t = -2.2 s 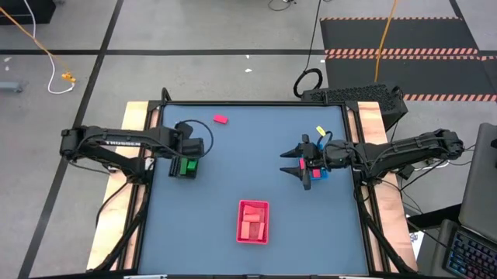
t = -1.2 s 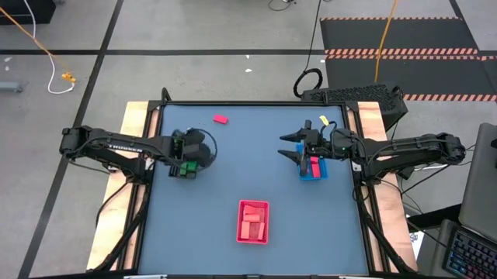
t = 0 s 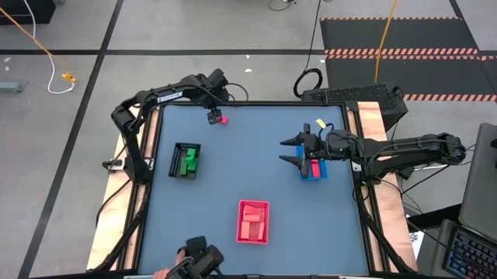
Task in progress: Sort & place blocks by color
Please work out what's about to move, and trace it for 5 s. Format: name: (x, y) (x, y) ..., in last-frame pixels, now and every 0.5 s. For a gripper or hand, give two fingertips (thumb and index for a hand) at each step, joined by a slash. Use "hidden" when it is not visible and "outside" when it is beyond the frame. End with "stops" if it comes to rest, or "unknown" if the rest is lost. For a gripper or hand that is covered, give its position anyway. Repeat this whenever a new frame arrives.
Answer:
pink block: (221, 119) (221, 119) (221, 119) (220, 121) (226, 121) (247, 116) (256, 126) (262, 135) (266, 141) (268, 143) (268, 145)
human hand: (181, 272)/(182, 250) (188, 273)/(192, 250) (192, 273)/(197, 252) (192, 276)/(196, 259) (190, 277)/(193, 267) outside outside outside outside outside outside
robot's left gripper: (214, 103)/(217, 114) (219, 110)/(219, 122) (222, 111)/(221, 123) (221, 120)/(220, 126) (219, 122)/(218, 127) (252, 112)/(253, 118) (255, 124)/(256, 129) (261, 133)/(263, 138) (268, 141)/(270, 146) (268, 142)/(270, 147) (270, 148)/(270, 150)
robot's right gripper: (280, 156)/(281, 144) (280, 157)/(281, 145) (280, 158)/(282, 146) (281, 158)/(282, 146) (281, 158)/(282, 146) (281, 156)/(282, 145) (280, 144)/(284, 134) (270, 148)/(274, 138) (266, 145)/(270, 136) (266, 144)/(269, 137) (267, 145)/(268, 142)

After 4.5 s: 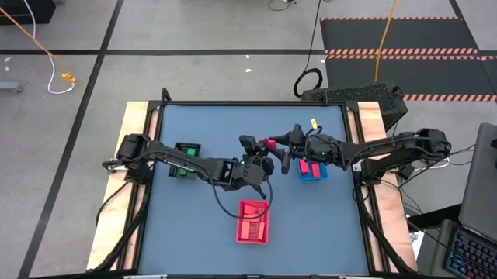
pink block: (268, 143) (268, 145) (280, 144) (300, 140) (309, 143) (316, 151) (316, 153) (316, 155) (315, 157) stops
robot's left gripper: (268, 142)/(270, 147) (270, 148)/(270, 150) (265, 148)/(265, 149) (264, 146)/(264, 147) (259, 142)/(259, 143) (272, 139)/(273, 140) (281, 144)/(281, 145) (280, 145)/(280, 147) (280, 145)/(280, 147) (280, 147)/(280, 148) (287, 148)/(287, 150)
robot's right gripper: (266, 144)/(269, 137) (267, 145)/(268, 142) (272, 142)/(273, 140) (299, 139)/(300, 136) (306, 143)/(308, 141) (313, 151)/(314, 149) (310, 153)/(312, 151) (310, 153)/(312, 150) (310, 154)/(313, 150) (304, 154)/(309, 145) (293, 163)/(295, 152)

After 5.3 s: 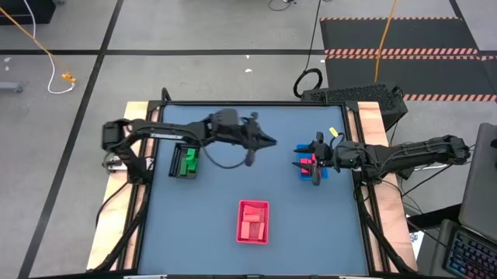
robot's left gripper: (278, 142)/(278, 144) (243, 136)/(243, 138) (224, 150)/(224, 151) (208, 154)/(208, 155) (196, 155)/(196, 156) (190, 154)/(190, 156) (190, 155)/(190, 156) (193, 159)/(193, 161) (192, 159)/(192, 161) (193, 160)/(193, 162) (195, 162)/(194, 164)
robot's right gripper: (293, 162)/(294, 151) (293, 159)/(294, 148) (298, 158)/(299, 147) (308, 160)/(309, 149) (310, 164)/(311, 153) (315, 166)/(315, 156) (311, 166)/(311, 156) stops

